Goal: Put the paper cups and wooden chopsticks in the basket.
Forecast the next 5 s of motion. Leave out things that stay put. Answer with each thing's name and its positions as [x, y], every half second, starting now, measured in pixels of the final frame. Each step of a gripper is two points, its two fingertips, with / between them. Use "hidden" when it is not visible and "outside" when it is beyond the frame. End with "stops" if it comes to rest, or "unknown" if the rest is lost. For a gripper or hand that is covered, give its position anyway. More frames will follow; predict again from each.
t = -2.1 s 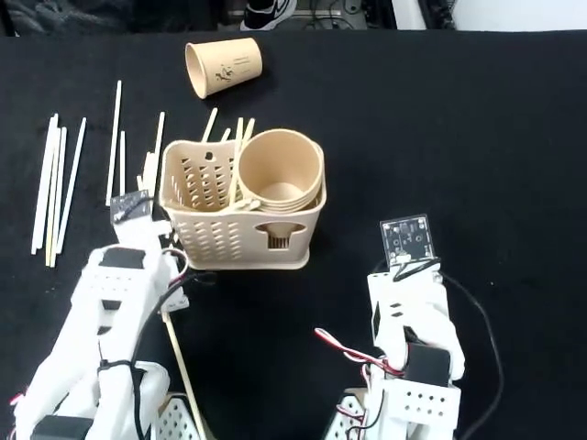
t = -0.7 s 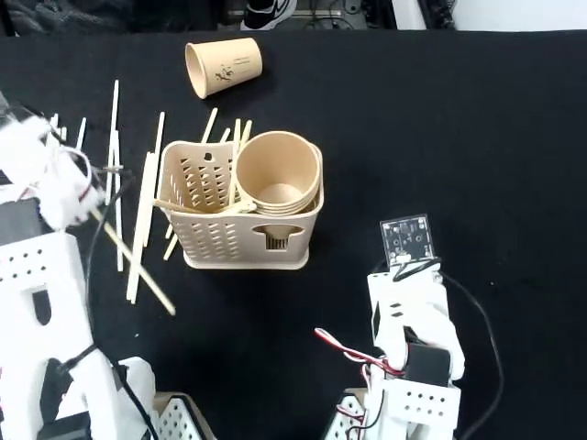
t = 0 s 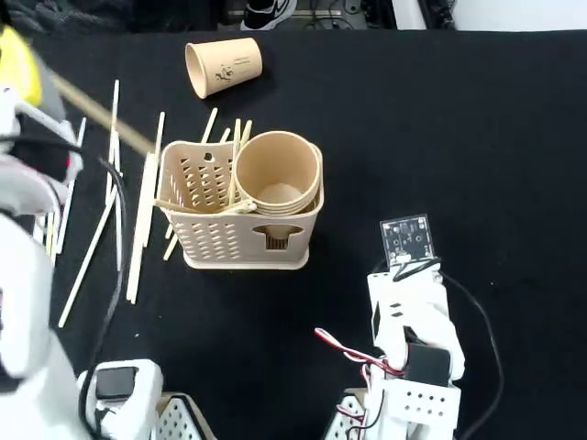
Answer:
wooden chopstick: [77, 97] [147, 108] [195, 211] [197, 213] [197, 213] [197, 213] [197, 213] [197, 213] [197, 213] [193, 211] [191, 210]
wooden chopstick: [91, 250] hidden hidden [91, 250] [91, 250] [69, 182] [47, 114] [68, 89] [137, 103] [199, 152] [218, 179]
wooden chopstick: [118, 201] [118, 201] [118, 201] [118, 201] [117, 201] [87, 174] [56, 148] [97, 137] [168, 150] [191, 177] [190, 191]
left gripper: [0, 35]/[9, 27] [99, 53]/[113, 48] [135, 124]/[194, 120] [66, 183]/[112, 176] [78, 229]/[123, 225] [63, 183]/[95, 178] [48, 136]/[66, 132] [79, 114]/[96, 108] [139, 115]/[166, 109] [105, 118]/[150, 107] [53, 135]/[105, 120]

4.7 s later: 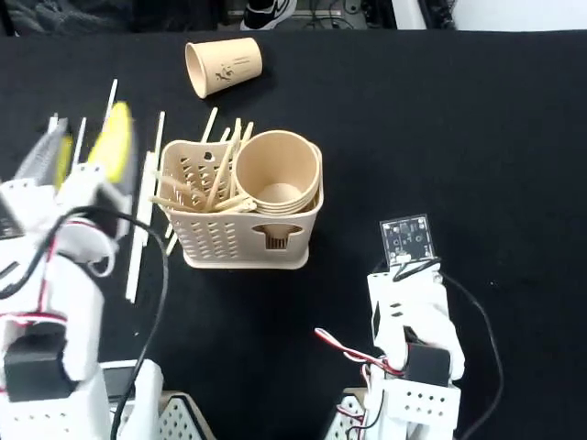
wooden chopstick: [154, 179] [154, 179] [154, 179] [154, 179] [150, 179] hidden hidden [73, 105] [61, 91] [101, 80] [153, 101]
wooden chopstick: [138, 225] [138, 225] [138, 225] [138, 225] [137, 225] [120, 223] [112, 208] [93, 195] [99, 202] hidden hidden
wooden chopstick: [143, 228] [143, 228] [143, 228] [143, 228] [139, 228] [122, 226] [113, 204] [85, 158] [72, 115] [106, 87] [162, 120]
left gripper: [66, 119]/[121, 104] [45, 145]/[94, 132] [52, 167]/[97, 158] [103, 183]/[147, 181] [121, 191]/[151, 187] [120, 188]/[129, 188] [107, 166]/[117, 165] [74, 124]/[86, 120] [52, 89]/[66, 82] [85, 70]/[102, 65] [136, 94]/[154, 91]

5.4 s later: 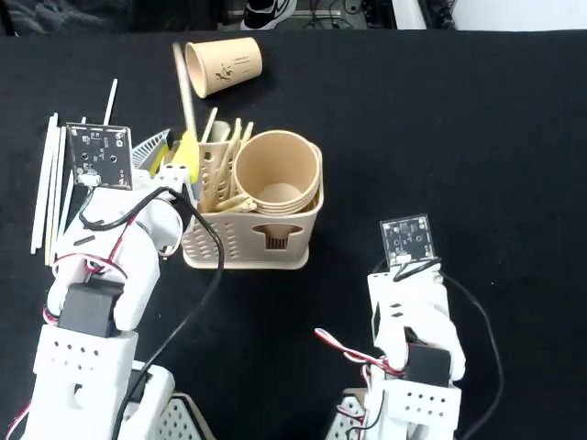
wooden chopstick: [193, 136] [223, 195] [229, 206] stops
wooden chopstick: [209, 172] [227, 204] [231, 211] stops
wooden chopstick: [42, 185] [42, 185] [42, 185] [42, 185] hidden hidden hidden [13, 170] [39, 174] [64, 178] [70, 179]
wooden chopstick: [48, 181] [48, 181] [48, 181] [48, 181] hidden hidden hidden hidden hidden [72, 108] [72, 99]
wooden chopstick: [53, 197] [53, 197] [53, 197] [53, 197] hidden hidden hidden hidden hidden [84, 128] [78, 111]
wooden chopstick: [59, 197] [59, 197] [59, 197] [59, 197] hidden hidden hidden hidden hidden [94, 160] [143, 242]
wooden chopstick: [72, 185] [72, 185] [72, 185] [72, 185] hidden hidden hidden hidden hidden [87, 133] [138, 152]
left gripper: [172, 130]/[190, 130] [84, 133]/[120, 122] [39, 157]/[83, 147] [25, 190]/[67, 181] [32, 196]/[59, 189] [40, 193]/[51, 189] [31, 188]/[41, 183] [28, 178]/[37, 172] [47, 150]/[57, 145] [66, 123]/[77, 117] [70, 106]/[84, 100]

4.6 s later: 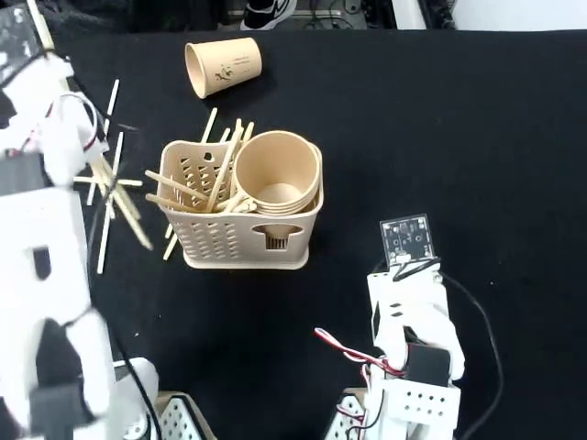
wooden chopstick: [70, 179] [70, 179] [70, 179] [70, 179] [70, 179] [70, 179] [67, 183] [54, 196] [55, 168] [82, 130] [122, 115]
wooden chopstick: [72, 108] [73, 97] [98, 99] [159, 122] [215, 176] stops
wooden chopstick: [84, 128] [76, 107] [97, 103] [161, 128] [227, 197] stops
wooden chopstick: [94, 160] [155, 262] [192, 323] [196, 325] stops
wooden chopstick: [87, 133] [151, 156] [189, 170] stops
left gripper: [70, 117]/[81, 112] [70, 104]/[85, 98] [95, 105]/[116, 99] [155, 129]/[184, 126] [61, 170]/[121, 148] [15, 179]/[54, 156] [34, 197]/[66, 176] [42, 192]/[51, 186] [43, 160]/[52, 155] [69, 118]/[80, 113] [113, 109]/[127, 105]

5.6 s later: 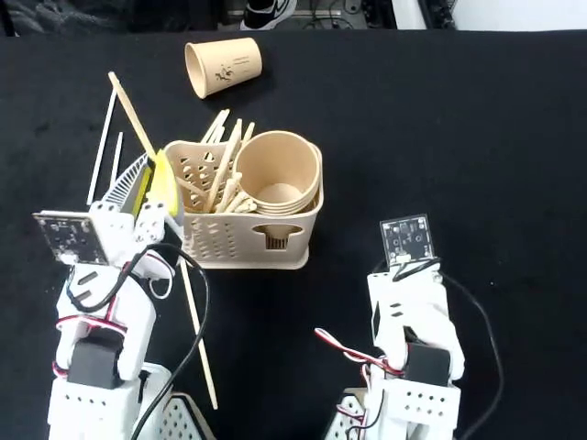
wooden chopstick: [110, 203] [110, 203] [110, 203] [110, 203] [110, 203] hidden [87, 161] [66, 103] [142, 106] [186, 142] [215, 181]
wooden chopstick: [152, 154] [201, 170] [221, 176] stops
left gripper: [148, 154]/[161, 151] [79, 180]/[113, 162] [62, 187]/[105, 172] [83, 189]/[116, 182] [97, 191]/[115, 187] [95, 181]/[105, 178] [80, 154]/[90, 150] [43, 90]/[58, 83] [131, 101]/[147, 97] [107, 110]/[139, 101] [48, 115]/[99, 96]

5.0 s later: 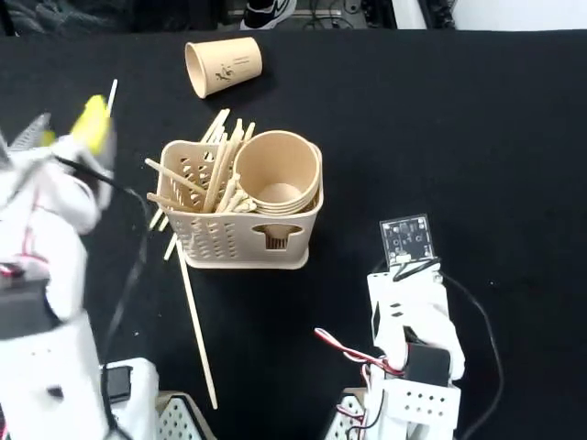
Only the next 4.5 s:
wooden chopstick: [102, 142] [102, 142] [94, 139] [87, 136] [79, 131] [73, 123] [67, 115] [115, 141] [190, 183] [205, 177]
left gripper: [48, 115]/[99, 96] [59, 145]/[102, 136] [67, 151]/[98, 145] [74, 158]/[94, 153] [82, 162]/[92, 159] [88, 155]/[100, 152] [95, 148]/[108, 146] [122, 156]/[145, 154] [151, 170]/[187, 171] [96, 166]/[139, 177]

